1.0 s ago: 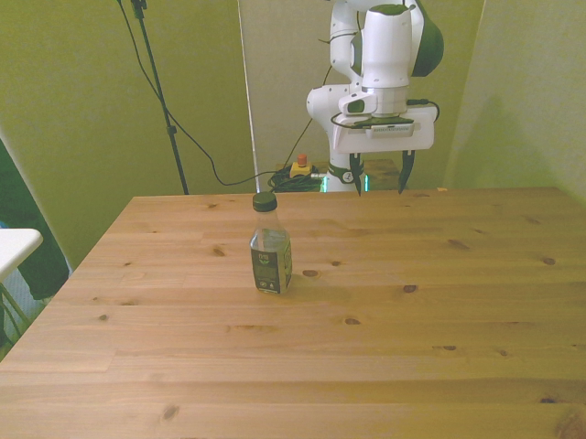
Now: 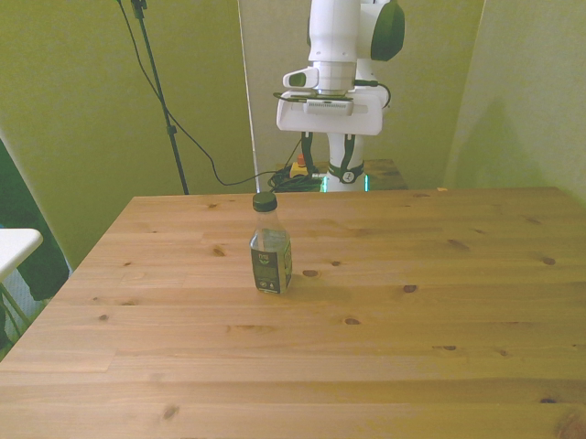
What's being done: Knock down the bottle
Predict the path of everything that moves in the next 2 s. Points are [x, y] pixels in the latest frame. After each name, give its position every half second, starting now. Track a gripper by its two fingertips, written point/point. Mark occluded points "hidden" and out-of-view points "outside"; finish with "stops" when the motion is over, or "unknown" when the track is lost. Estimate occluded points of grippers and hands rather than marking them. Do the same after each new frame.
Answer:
clear plastic bottle with dark cap: [270, 249] [270, 249] [270, 249] [270, 260] [269, 269]
robot gripper: [310, 178]/[341, 180] [285, 187]/[296, 187] [265, 194]/[268, 194] [263, 219]/[267, 220] [262, 240]/[266, 241]

